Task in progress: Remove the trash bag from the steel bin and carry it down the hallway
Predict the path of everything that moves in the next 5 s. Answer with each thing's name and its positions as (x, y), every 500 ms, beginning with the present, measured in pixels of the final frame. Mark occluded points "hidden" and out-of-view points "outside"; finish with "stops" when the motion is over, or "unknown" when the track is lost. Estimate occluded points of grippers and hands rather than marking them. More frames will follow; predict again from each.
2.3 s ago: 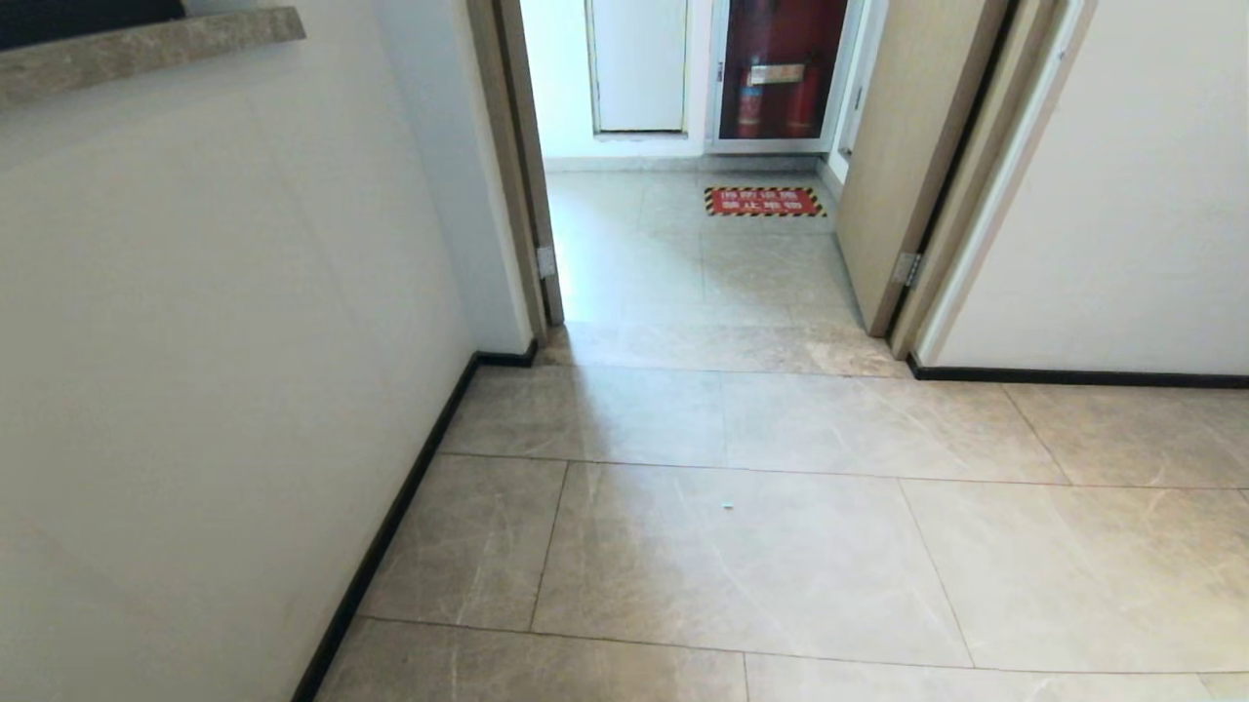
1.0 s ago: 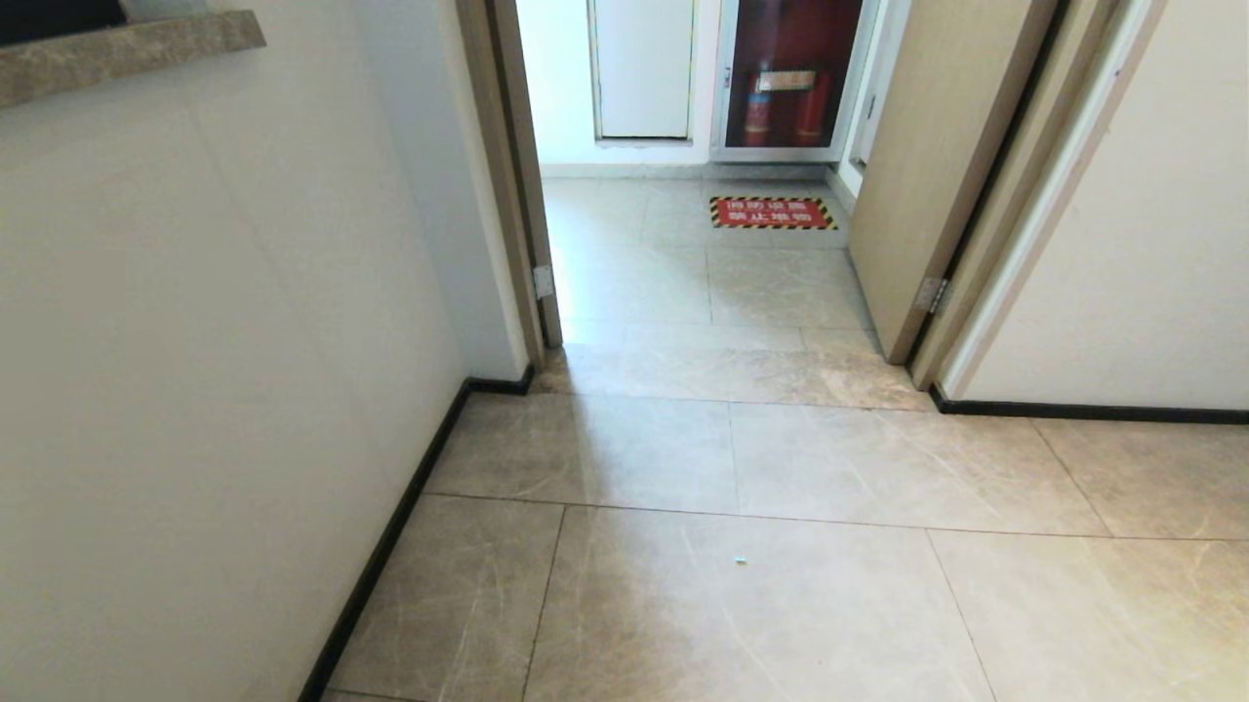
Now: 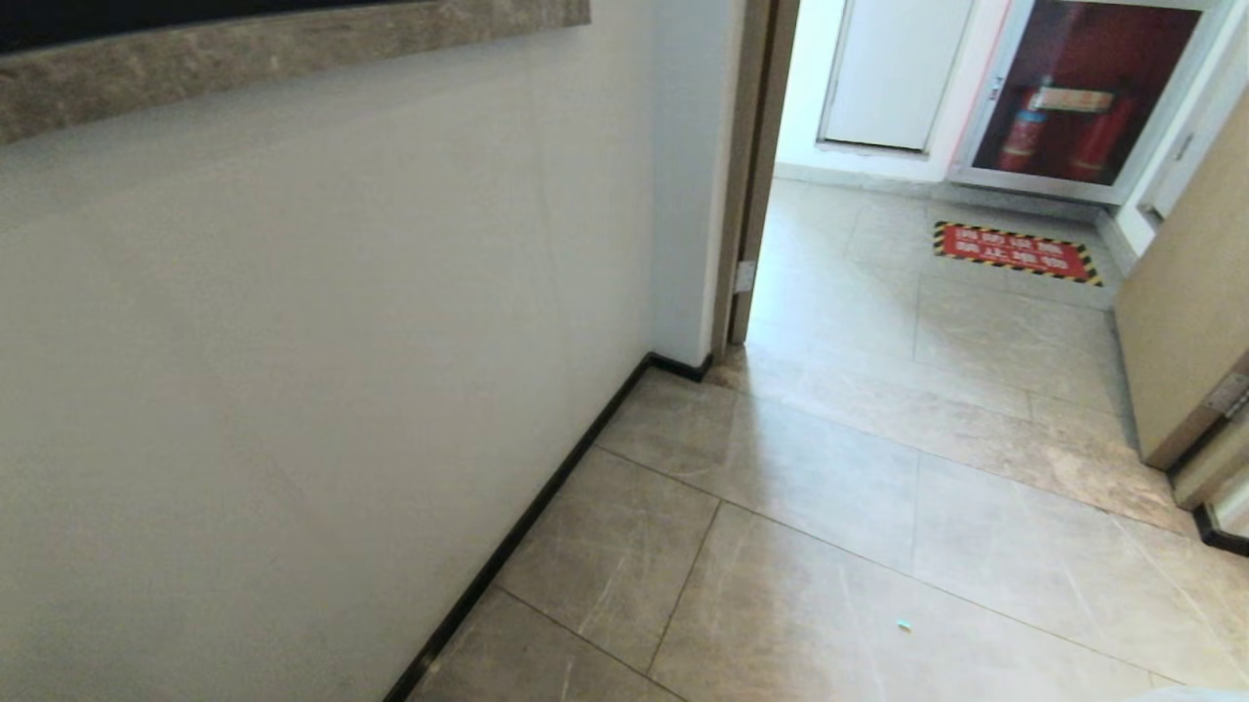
translucent plastic trash bag: (1194, 696) hidden hidden hidden hidden (1222, 698) (1167, 695) (1098, 691) (1093, 686) (1093, 682) (1084, 669)

